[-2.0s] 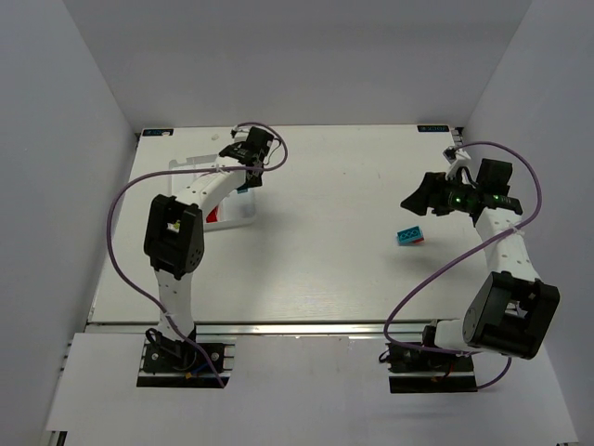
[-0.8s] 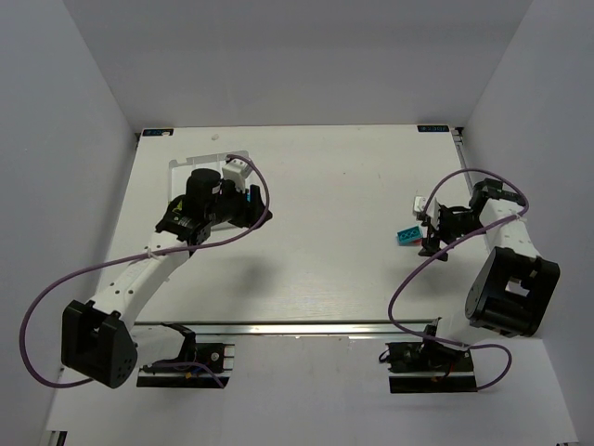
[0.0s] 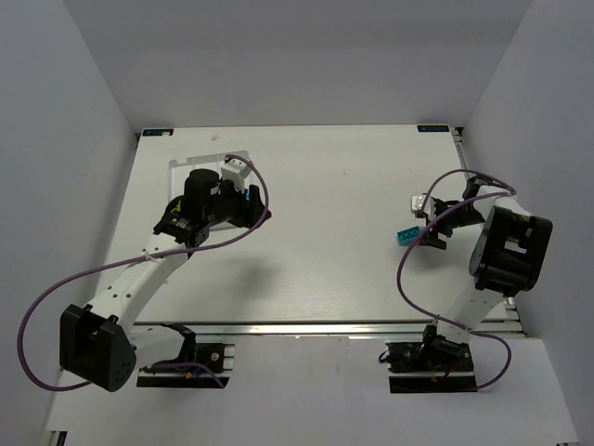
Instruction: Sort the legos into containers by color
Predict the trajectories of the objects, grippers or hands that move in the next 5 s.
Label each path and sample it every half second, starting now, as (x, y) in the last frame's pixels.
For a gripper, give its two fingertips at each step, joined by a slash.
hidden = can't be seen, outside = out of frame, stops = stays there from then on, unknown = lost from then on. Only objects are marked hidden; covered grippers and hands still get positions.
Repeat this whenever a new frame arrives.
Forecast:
large teal lego brick: (408, 235) (406, 238) (401, 254) (397, 265) (397, 265) (397, 265) (397, 265) (396, 262) (370, 240) (348, 246) (343, 245)
red lego brick: hidden hidden (391, 259) (391, 259) (391, 259) (391, 259) (391, 259) (389, 256) (361, 234) (339, 242) (333, 242)
robot's left gripper: (255, 206)/(271, 213) (254, 206)/(270, 213) (264, 211)/(279, 219) (271, 214)/(285, 223) (272, 214)/(285, 223) (272, 214)/(285, 223) (271, 213)/(285, 223) (271, 213)/(285, 222) (296, 229)/(304, 235) (320, 231)/(325, 232) (331, 233)/(338, 230)
robot's right gripper: (419, 243)/(420, 218) (418, 241)/(418, 223) (416, 235)/(416, 234) (408, 247)/(419, 225) (404, 232)/(414, 227) (389, 256)/(409, 250) (387, 261)/(405, 255) (391, 260)/(400, 257) (364, 242)/(367, 234) (345, 248)/(342, 238) (340, 247)/(337, 237)

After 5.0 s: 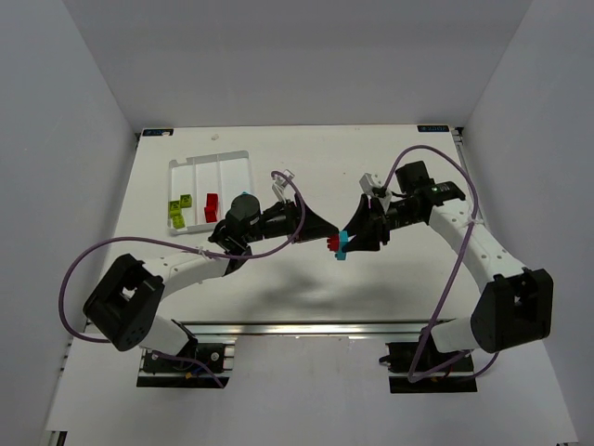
large teal lego brick: (343, 245) (340, 242) (339, 240) (340, 236) (340, 239) (342, 238) (344, 237) (341, 235) (334, 232) (327, 228) (281, 202)
red lego brick: (333, 242) (331, 240) (331, 233) (331, 229) (332, 231) (334, 233) (336, 233) hidden hidden hidden hidden
robot's left gripper: (331, 233)/(338, 230) (331, 236)/(338, 233) (331, 238)/(337, 236) (332, 240)/(335, 238) (331, 239)/(337, 237) (332, 240)/(336, 237) (333, 239)/(337, 236) (334, 237)/(336, 235) (310, 216)/(312, 214) (247, 179)/(256, 176) (208, 193)/(217, 190)
robot's right gripper: (340, 247)/(337, 237) (338, 244)/(335, 234) (337, 241)/(335, 232) (337, 238)/(335, 229) (338, 241)/(336, 231) (341, 242)/(340, 230) (341, 243)/(341, 231) (341, 242)/(341, 229) (342, 243)/(344, 231) (332, 237)/(334, 226) (280, 204)/(284, 196)

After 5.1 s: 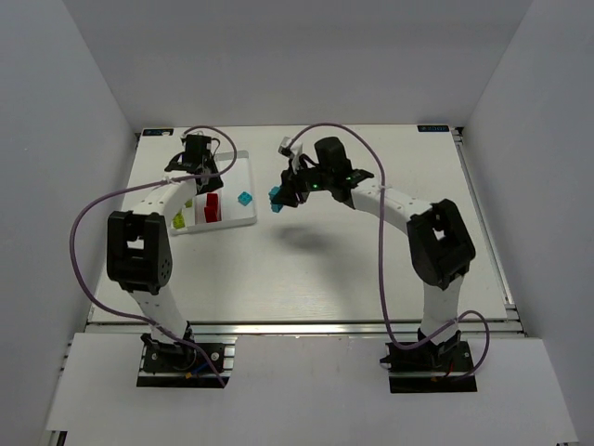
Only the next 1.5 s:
large teal lego brick: (276, 199) (241, 183) (239, 198) (240, 210)
robot's left gripper: (206, 188)/(216, 185) (194, 180)/(213, 174) (189, 182)/(217, 173) (205, 202)/(231, 201)
robot's right gripper: (272, 200)/(275, 193) (237, 183)/(241, 178) (231, 195)/(239, 186) (252, 188)/(266, 175)

